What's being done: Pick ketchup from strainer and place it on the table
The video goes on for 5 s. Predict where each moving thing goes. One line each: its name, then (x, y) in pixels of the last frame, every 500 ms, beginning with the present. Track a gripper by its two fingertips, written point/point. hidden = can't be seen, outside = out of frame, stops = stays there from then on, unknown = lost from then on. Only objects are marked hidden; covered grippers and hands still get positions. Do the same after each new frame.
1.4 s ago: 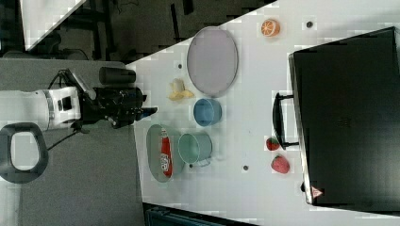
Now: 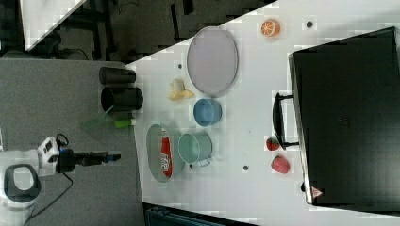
red ketchup bottle: (166, 154) (166, 154) (166, 154) (165, 154) (164, 156) (162, 158) (132, 160) (113, 150) (120, 130) (147, 109) (189, 110)
black robot gripper: (121, 157)/(109, 154) (138, 158)/(127, 156) (156, 159)/(146, 157) (171, 160)/(162, 159) (170, 163)/(161, 161) (169, 166)/(160, 163) (139, 167)/(129, 165) (122, 158)/(111, 156) (130, 140)/(119, 135) (156, 122)/(145, 114) (198, 123)/(187, 114)

